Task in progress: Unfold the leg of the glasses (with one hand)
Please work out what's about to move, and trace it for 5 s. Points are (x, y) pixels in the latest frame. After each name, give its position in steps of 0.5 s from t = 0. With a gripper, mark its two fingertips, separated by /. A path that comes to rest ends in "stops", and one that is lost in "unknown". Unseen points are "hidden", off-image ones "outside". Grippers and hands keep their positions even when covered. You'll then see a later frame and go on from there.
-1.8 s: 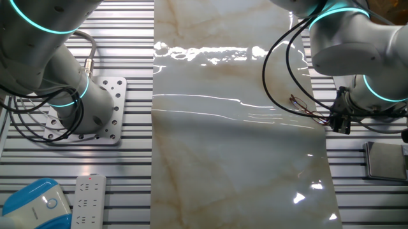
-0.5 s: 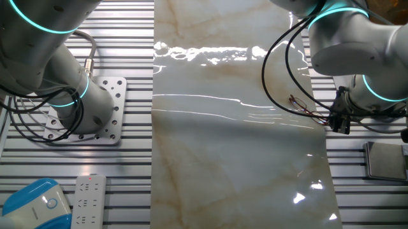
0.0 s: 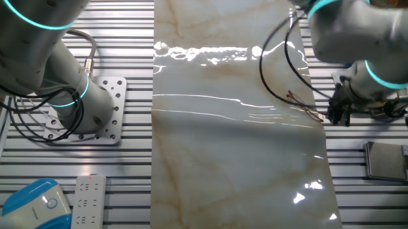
red-brown framed glasses: (305, 106) (304, 106) (302, 104) (299, 102) (297, 101) (296, 101) (293, 99) (290, 96) (289, 92) stops
gripper: (327, 115)/(327, 116) (329, 113)/(329, 115) (327, 108)/(327, 109) (327, 104)/(327, 105) (328, 103)/(328, 104) (328, 101)/(328, 102) (327, 100)/(327, 101) (329, 97)/(329, 98) stops

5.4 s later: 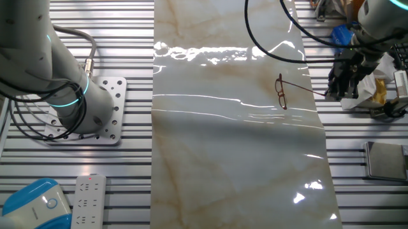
red-brown framed glasses: (288, 91) (288, 92) (287, 93) (287, 94) (269, 90) (266, 89) stops
gripper: (327, 96)/(327, 97) (327, 98)/(327, 100) (326, 100)/(326, 101) (325, 101)/(325, 103) (325, 98)/(326, 105) (325, 96)/(325, 107) (324, 102)/(324, 102) (324, 102)/(324, 102) (320, 108)/(320, 108) (318, 111)/(318, 111) (313, 115)/(313, 115)

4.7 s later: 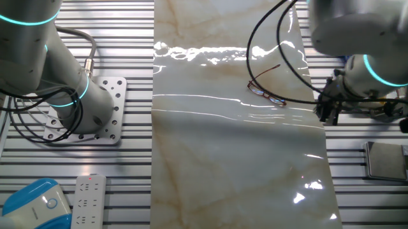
gripper: (315, 113)/(315, 113) (311, 117)/(311, 117) (311, 117)/(311, 117) (310, 116)/(310, 116) (310, 116)/(310, 116) (310, 117)/(310, 117) (310, 117)/(310, 117) (310, 117)/(310, 117) (310, 117)/(310, 117) (310, 117)/(310, 117) (305, 117)/(305, 117)

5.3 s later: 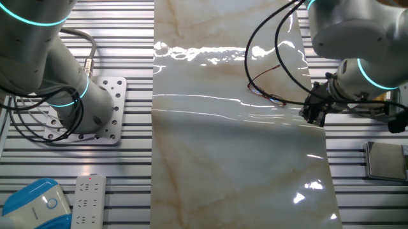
gripper: (301, 115)/(301, 115) (295, 110)/(294, 113) (292, 104)/(291, 106) (289, 103)/(289, 103) (284, 102)/(284, 102) (280, 104)/(280, 104) (277, 106)/(277, 106) (276, 106)/(276, 106) (273, 106)/(275, 107) stops

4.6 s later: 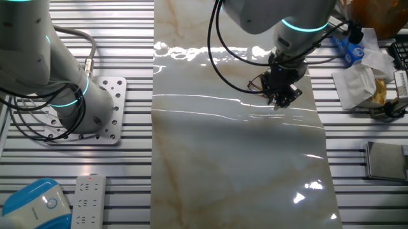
gripper: (271, 105)/(276, 109) (270, 106)/(276, 109) (272, 104)/(272, 104) (268, 102)/(273, 104) (267, 101)/(273, 103) (264, 97)/(271, 98) stops

